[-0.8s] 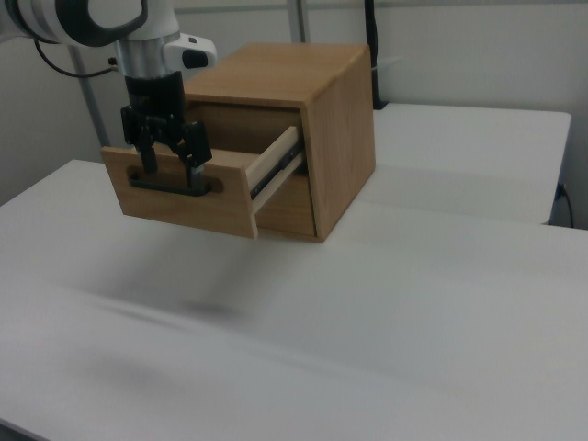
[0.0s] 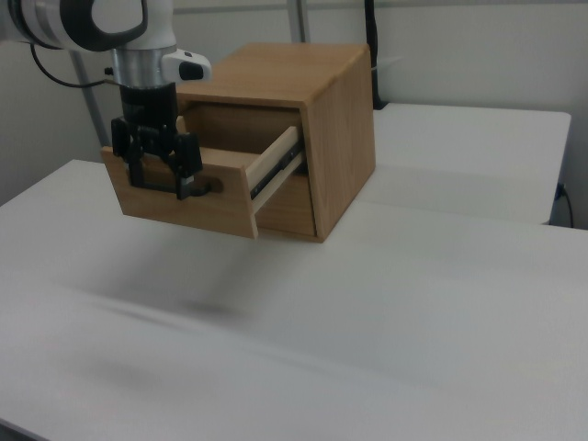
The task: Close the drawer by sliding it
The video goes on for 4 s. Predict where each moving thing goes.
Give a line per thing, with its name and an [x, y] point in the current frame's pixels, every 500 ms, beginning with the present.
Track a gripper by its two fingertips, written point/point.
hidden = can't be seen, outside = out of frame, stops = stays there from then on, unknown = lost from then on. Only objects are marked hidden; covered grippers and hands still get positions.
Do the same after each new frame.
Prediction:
wooden drawer with black handle: [206, 173] [206, 173] [211, 170] [218, 164] [227, 153] [237, 141] [241, 136] stops
gripper: [183, 197]/[141, 185] [180, 199]/[140, 188] [164, 207]/[155, 205] [168, 197]/[168, 197] [196, 171]/[196, 171] [225, 150]/[225, 150] [233, 145]/[233, 145] [223, 154]/[214, 153] [205, 166]/[173, 157]

